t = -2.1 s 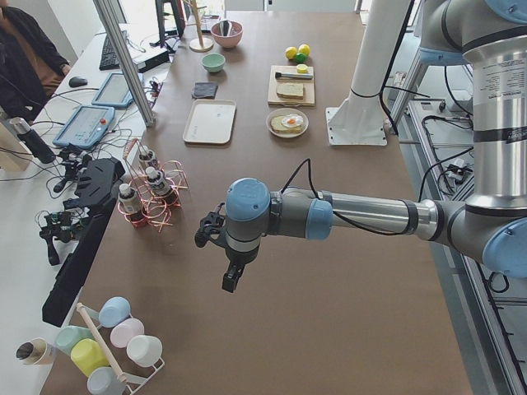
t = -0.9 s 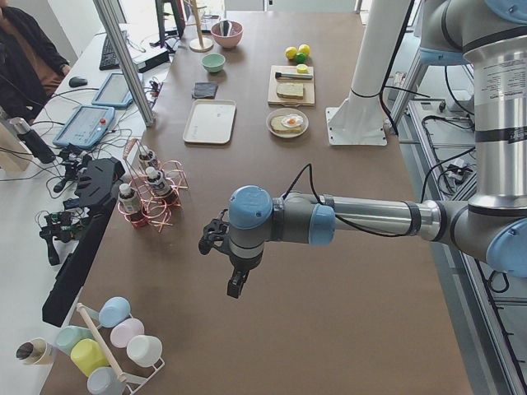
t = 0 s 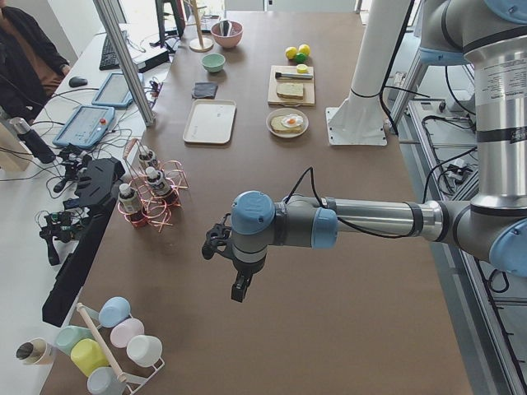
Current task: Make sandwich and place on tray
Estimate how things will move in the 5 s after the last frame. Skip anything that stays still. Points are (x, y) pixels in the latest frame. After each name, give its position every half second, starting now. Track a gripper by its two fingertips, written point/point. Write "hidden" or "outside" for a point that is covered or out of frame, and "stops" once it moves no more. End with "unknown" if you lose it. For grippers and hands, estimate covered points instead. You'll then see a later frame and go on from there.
robot's left gripper: (241, 295)/(253, 266) (241, 296)/(254, 267) (242, 296)/(254, 267) (242, 296)/(254, 267) (242, 296)/(253, 267) (241, 295)/(253, 266) (239, 294)/(251, 265) (233, 287)/(246, 259) (216, 270)/(232, 243) (202, 240)/(221, 216) (205, 207)/(222, 185)
robot's right gripper: (271, 5)/outside (272, 5)/outside (272, 5)/outside (272, 5)/outside (272, 5)/outside (272, 5)/outside (272, 5)/outside (270, 5)/outside (266, 6)/outside (258, 4)/outside (252, 4)/outside

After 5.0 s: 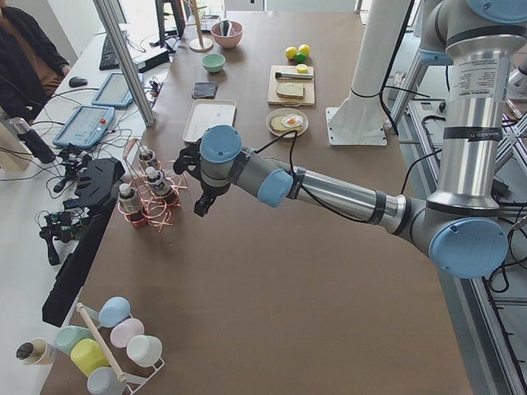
robot's left gripper: (205, 210)/(222, 188) (205, 197)/(222, 176) (219, 177)/(230, 156) (234, 156)/(241, 137) (240, 142)/(245, 122) stops
robot's right gripper: (253, 4)/outside (248, 9)/(246, 4) (250, 18)/(249, 13) (255, 28)/(254, 24) (259, 45)/(258, 42) (268, 63)/(268, 59) (278, 78)/(277, 73) (285, 82)/(284, 78) (290, 85)/(288, 80) (291, 86)/(290, 82) (292, 88)/(291, 84)

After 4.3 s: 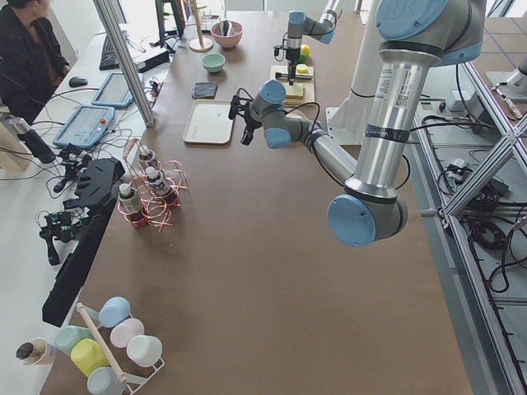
plain bread slice: (290, 91) (290, 91) (290, 91) (290, 90) (288, 83) (287, 85) (292, 96) (294, 107) (291, 112) (289, 116) hidden
robot's right gripper: (291, 86)/(289, 81) (292, 87)/(290, 83) (292, 88)/(291, 86) (292, 86)/(292, 86) (288, 77)/(288, 77) (285, 78)/(285, 78) (291, 91)/(291, 90) (295, 103)/(295, 103) (290, 107)/(290, 107) (289, 111)/(289, 110) (289, 111)/(289, 111)

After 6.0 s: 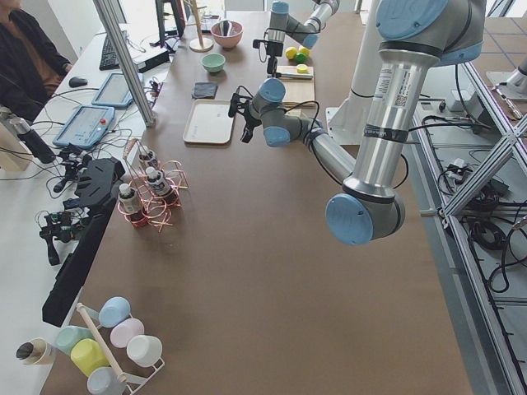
robot's left gripper: (242, 140)/(247, 121) (254, 132)/(257, 113) (273, 129)/(275, 111) (279, 131)/(280, 119) (288, 134)/(289, 126) (289, 138)/(290, 129) (289, 141)/(289, 132) (289, 143)/(290, 134) (290, 140)/(290, 137) (290, 138)/(290, 137) (290, 133)/(290, 133)
robot's right gripper: (270, 85)/(272, 84) (251, 64)/(254, 61) (248, 45)/(248, 37) (254, 27)/(251, 21) (254, 23)/(252, 17) (253, 22)/(251, 16) stops

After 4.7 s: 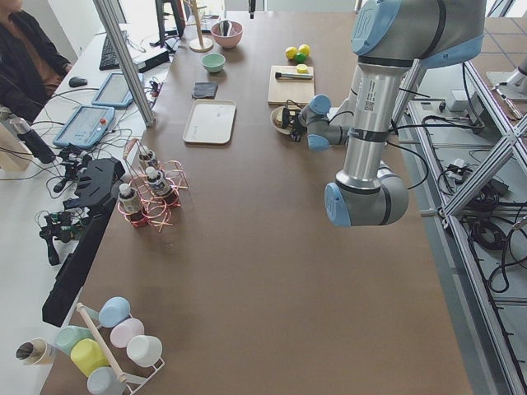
plain bread slice: (290, 117) (281, 108) (271, 100) (262, 92) (245, 96) (228, 99) (213, 103) (211, 108) (208, 113) stops
round white plate: (291, 120) (281, 112) (272, 103) (263, 96) (246, 99) (229, 102) (214, 106) (212, 111) (209, 117) stops
bread slice with fried egg: (290, 121) (281, 113) (271, 104) (262, 96) (245, 100) (228, 103) (213, 107) (211, 112) (208, 118) stops
robot's left gripper: (290, 136)/(290, 136) (290, 132)/(290, 131) (283, 125)/(283, 125) (270, 112)/(270, 112) (256, 110)/(256, 109) (237, 111)/(237, 111) (224, 120)/(224, 119) (219, 126)/(219, 125) (219, 130)/(218, 129) stops

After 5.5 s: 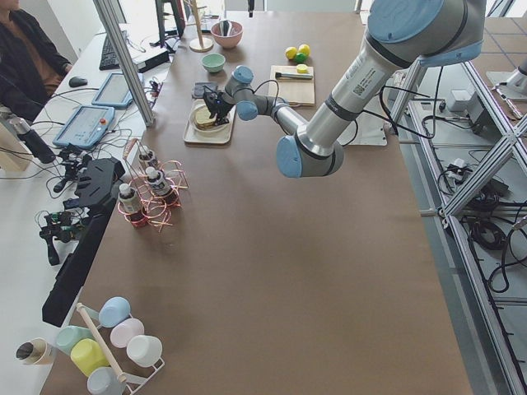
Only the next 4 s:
robot's left gripper: (214, 127)/(211, 120) (216, 126)/(211, 111) (217, 121)/(215, 103) (217, 122)/(216, 102) (220, 135)/(219, 115) (212, 159)/(216, 138) (205, 202)/(214, 179) (208, 253)/(220, 226) (222, 283)/(232, 254)
robot's right gripper: (251, 18)/(250, 12) (251, 16)/(250, 11) (252, 15)/(251, 9) (254, 15)/(254, 9) (256, 12)/(257, 6) (257, 12)/(257, 6) (256, 13)/(257, 7) (259, 15)/(260, 8) (264, 11)/(264, 5)

